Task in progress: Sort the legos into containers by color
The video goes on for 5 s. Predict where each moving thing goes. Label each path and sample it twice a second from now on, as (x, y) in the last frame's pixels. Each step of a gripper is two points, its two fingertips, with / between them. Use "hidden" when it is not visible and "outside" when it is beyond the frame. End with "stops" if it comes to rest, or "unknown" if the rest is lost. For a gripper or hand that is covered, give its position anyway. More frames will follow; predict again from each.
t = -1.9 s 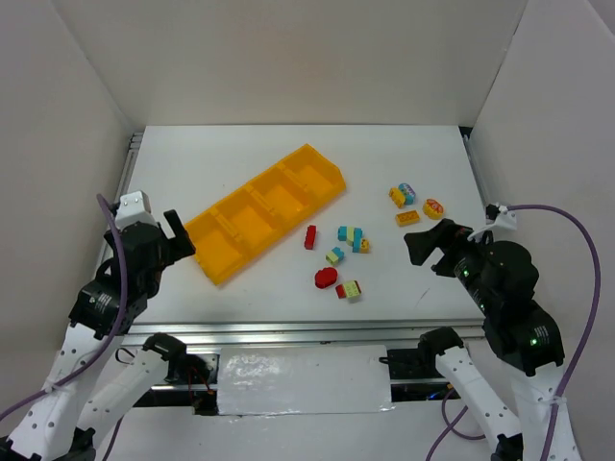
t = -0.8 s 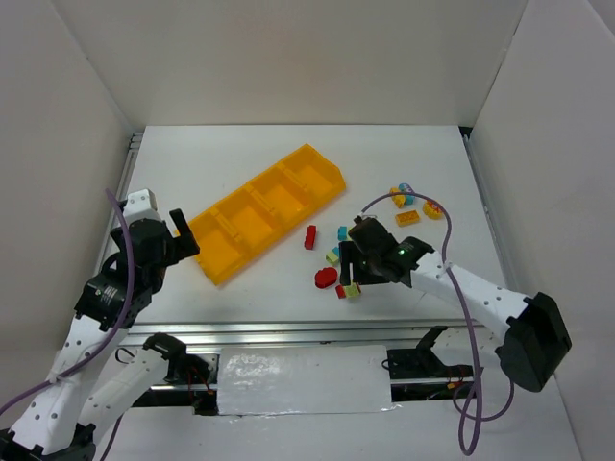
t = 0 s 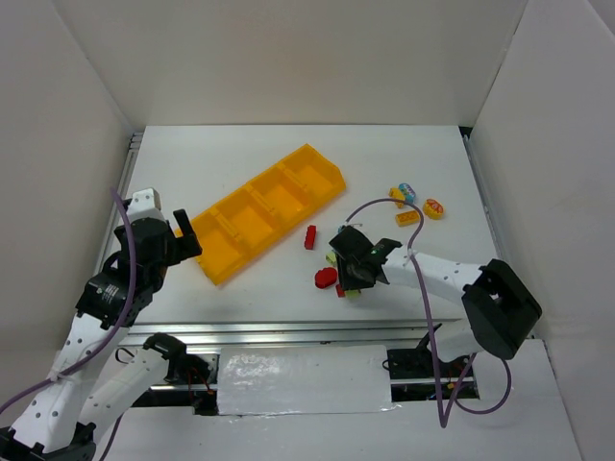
short red brick: (342, 291) (339, 278) (322, 269) (303, 274) (301, 282) (300, 280) (299, 278) (291, 262) hidden hidden (211, 250)
larger lime green brick: (352, 289) (350, 278) (335, 275) (319, 280) (317, 287) (315, 286) (314, 283) (323, 279) (330, 269) (319, 239) (308, 227)
robot's left gripper: (156, 242)/(193, 233) (162, 242)/(199, 233) (261, 248)/(278, 256) (301, 261)/(312, 294) (304, 258)/(316, 294) (307, 272)/(312, 290) (306, 272)/(311, 290) (297, 261)/(304, 277) (202, 221)/(216, 216) (200, 238)/(213, 232) (196, 251)/(224, 235)
robot's right gripper: (344, 288)/(355, 286) (347, 281)/(359, 280) (325, 270)/(332, 268) (309, 271)/(314, 273) (308, 280)/(311, 281) (307, 278)/(310, 279) (305, 275)/(309, 277) (315, 271)/(319, 273) (324, 261)/(332, 263) (311, 233)/(321, 234) (303, 224)/(313, 225)

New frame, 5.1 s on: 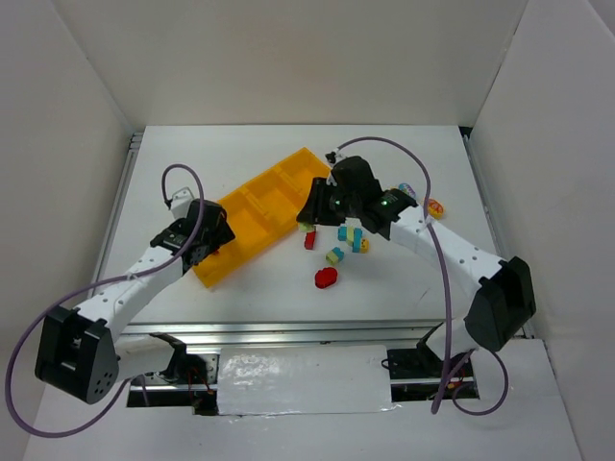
short red brick: (211, 250) (200, 248) (200, 248) (200, 248) (200, 248) (200, 248) (200, 248) (200, 248) (200, 248) (196, 245) (201, 247)
larger lime green brick: (307, 225) (259, 201) (247, 235) (245, 230) (245, 230) (245, 230) (245, 230) (245, 230) hidden (245, 230) (245, 230)
long red brick: (310, 237) (310, 237) (310, 237) (310, 237) (310, 237) (312, 238) (312, 237) (292, 238) (218, 240) (216, 252) (216, 256)
robot's left gripper: (195, 248)/(223, 232) (169, 218)/(202, 202) (153, 242)/(190, 233) (156, 244)/(193, 236) (161, 243)/(198, 236) (164, 242)/(200, 236) (164, 242)/(201, 236) (160, 242)/(197, 235) (125, 255)/(162, 238) stops
robot's right gripper: (298, 219)/(308, 220) (252, 197)/(264, 196) (235, 208)/(264, 205) (295, 210)/(313, 211) (309, 224)/(322, 225) (307, 231)/(315, 231) (309, 238)/(320, 239) (281, 237)/(290, 236) (214, 243)/(221, 240) (189, 238)/(212, 229) (255, 226)/(288, 222)

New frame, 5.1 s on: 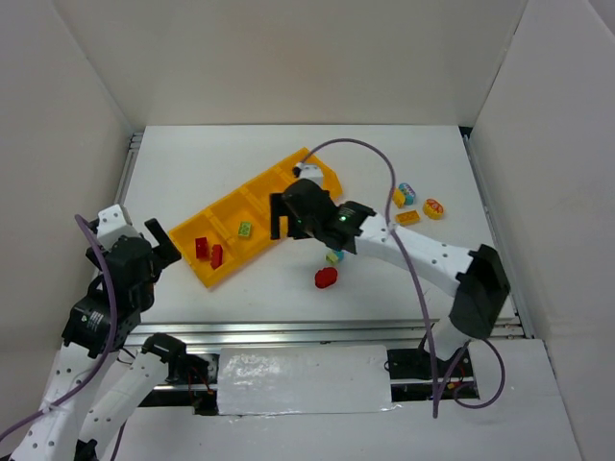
rounded red brick: (326, 278) (326, 278) (325, 278) (319, 279) (278, 271) (209, 232) (195, 230) (207, 256) stops
robot's left gripper: (129, 253)/(166, 237) (144, 247)/(181, 235) (149, 245)/(186, 235) (151, 245)/(188, 235) (143, 246)/(181, 234) (116, 259)/(151, 238) (114, 260)/(150, 239) (115, 260)/(151, 239) (129, 252)/(166, 235) (147, 246)/(184, 235) (153, 244)/(190, 234)
robot's right gripper: (273, 228)/(306, 225) (318, 264)/(350, 266) (309, 273)/(340, 272) (311, 281)/(333, 278) (268, 273)/(289, 267) (191, 240)/(213, 234) (180, 231)/(202, 225) (186, 225)/(216, 215) (296, 222)/(327, 219) (319, 254)/(348, 246) (323, 257)/(337, 253)

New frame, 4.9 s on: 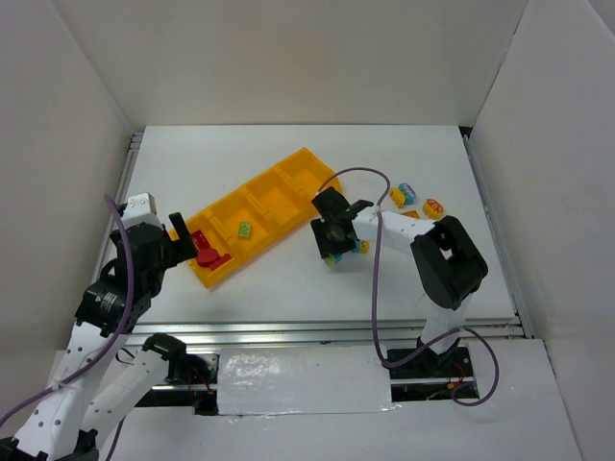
small lime green brick: (331, 258) hidden hidden hidden hidden hidden (302, 292) (301, 294) (300, 296) (300, 295) (298, 281)
small teal brick: (336, 254) hidden hidden hidden hidden hidden (309, 286) (308, 285) (307, 284) (306, 282) (307, 274)
robot's left gripper: (152, 244)/(188, 234) (202, 243)/(233, 238) (277, 269)/(296, 267) (290, 272)/(305, 270) (301, 274)/(309, 273) (306, 273)/(313, 274) (307, 276)/(311, 281) (308, 280)/(310, 287) (309, 281)/(310, 288) (303, 270)/(308, 290) (294, 264)/(302, 284)
robot's right gripper: (324, 257)/(339, 253) (299, 278)/(313, 269) (292, 284)/(304, 271) (294, 278)/(307, 266) (292, 281)/(305, 269) (288, 285)/(311, 262) (310, 294)/(319, 272) (309, 300)/(311, 282) (307, 293)/(307, 288) (305, 293)/(306, 285) (307, 283)/(308, 275)

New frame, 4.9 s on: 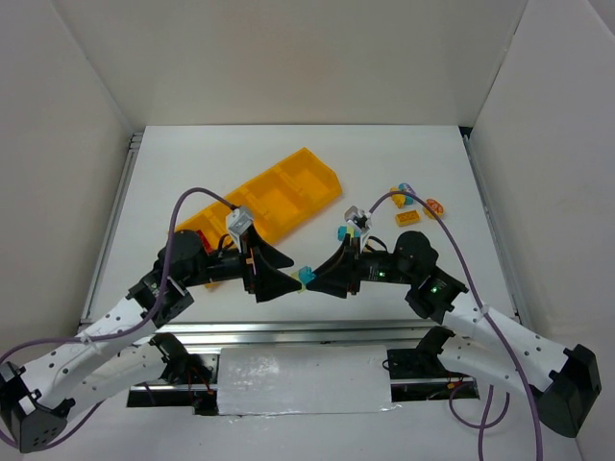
small lime green brick: (298, 281) (300, 279) (301, 281) (298, 277) (292, 267) hidden (257, 227) stops
small teal brick: (307, 275) (308, 273) (309, 275) (315, 268) (328, 253) (333, 250) (327, 246) (291, 197) (274, 192) (266, 193) (266, 193)
robot's left gripper: (293, 262)/(301, 283) (299, 274)/(301, 282) (299, 276)/(301, 285) (301, 279)/(303, 287) (290, 266)/(295, 273) (223, 226)/(236, 222) (217, 219)/(247, 209) (208, 211)/(241, 204) (192, 237)/(226, 235) (195, 242)/(229, 241) (197, 242)/(231, 242)
robot's right gripper: (307, 283)/(308, 276) (308, 282)/(310, 274) (307, 285)/(309, 276) (308, 282)/(309, 275) (324, 259)/(327, 252) (329, 253)/(335, 249) (325, 252)/(332, 249) (286, 191)/(296, 193) (270, 177)/(296, 181) (335, 223)/(366, 227) (350, 243)/(374, 246)

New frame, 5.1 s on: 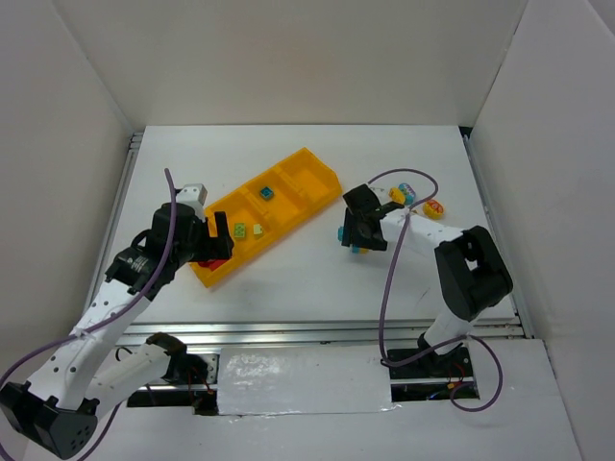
long teal brick: (357, 240) (350, 240) (318, 241) (289, 253) (284, 253) (279, 253) (276, 255) (275, 257) (275, 257) (274, 255) (265, 246)
small yellow printed brick: (364, 246) hidden hidden hidden hidden hidden (288, 261) (288, 263) (291, 263) (304, 242) hidden
robot's left gripper: (198, 242)/(231, 242) (199, 243)/(232, 242) (249, 240)/(272, 235) (275, 242)/(292, 236) (286, 243)/(293, 241) (280, 234)/(286, 236) (286, 249)/(285, 255) (286, 250)/(284, 257) (285, 251)/(285, 258) (283, 246)/(284, 253) (269, 237)/(275, 240)
robot's right gripper: (350, 245)/(373, 248) (354, 248)/(369, 249) (318, 256)/(334, 253) (288, 267)/(303, 261) (281, 259)/(296, 254) (294, 264)/(315, 252) (294, 270)/(301, 254) (286, 266)/(287, 255) (286, 268)/(287, 261) (303, 244)/(306, 240) (305, 167)/(314, 170)

